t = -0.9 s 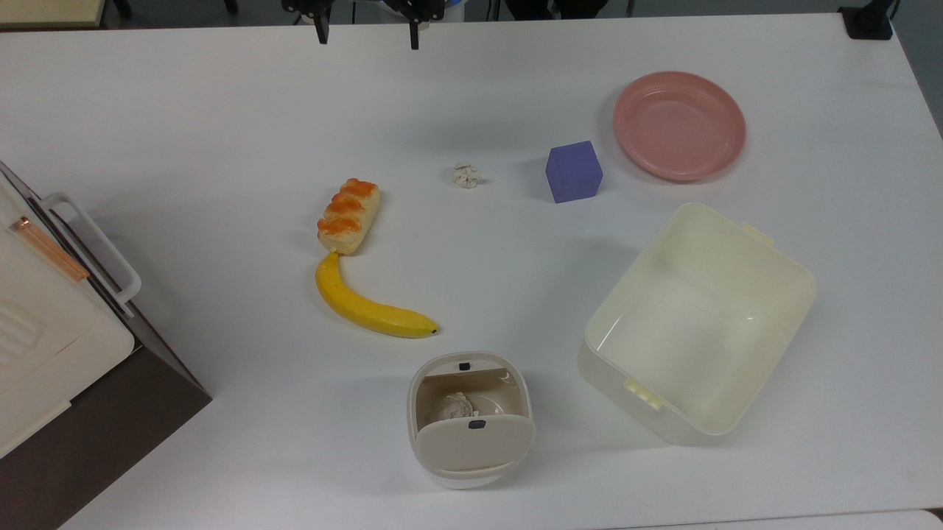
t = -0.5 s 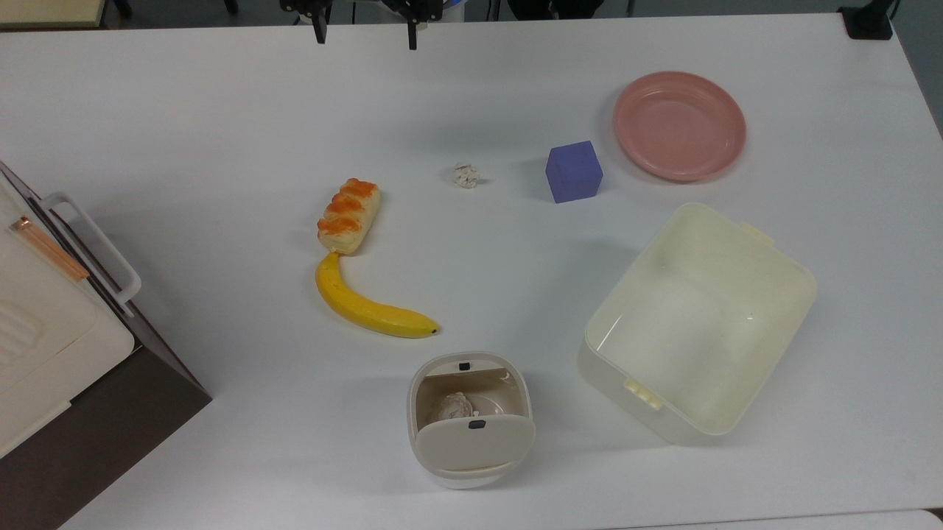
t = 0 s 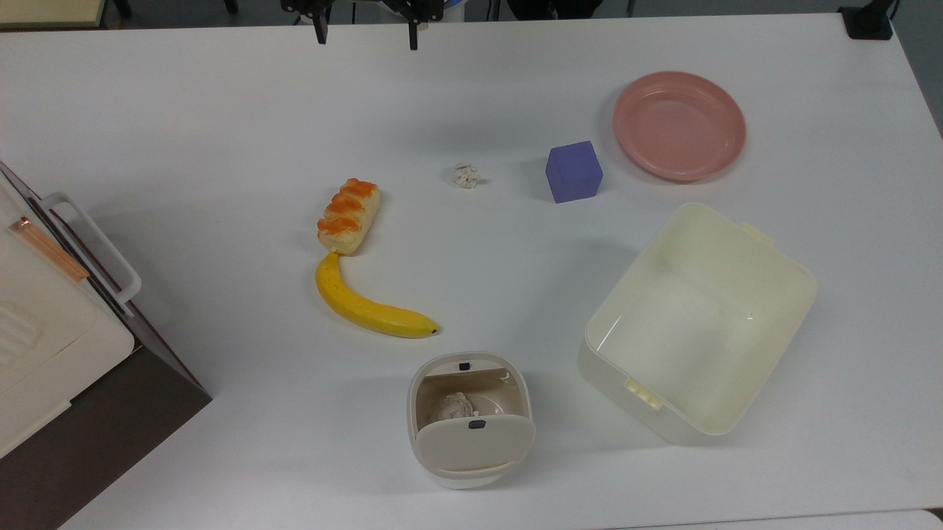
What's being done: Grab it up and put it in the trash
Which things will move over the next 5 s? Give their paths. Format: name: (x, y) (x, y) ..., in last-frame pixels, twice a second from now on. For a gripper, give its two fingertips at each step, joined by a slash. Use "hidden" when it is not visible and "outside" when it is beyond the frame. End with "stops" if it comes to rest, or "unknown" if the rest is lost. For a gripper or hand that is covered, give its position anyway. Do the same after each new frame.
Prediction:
crumpled white paper ball: (467, 177) (467, 177) (467, 177) (467, 177) (467, 177) (467, 177) hidden (464, 206) (446, 297) (442, 361) (453, 396)
gripper: (329, 42)/(411, 47) (331, 43)/(412, 49) (361, 56)/(440, 58) (407, 82)/(478, 79) (437, 130)/(496, 125) (460, 160)/(511, 153) (462, 171)/(491, 166) (464, 194)/(474, 193) (437, 298)/(450, 297) (435, 358)/(449, 359) (420, 374)/(489, 379)

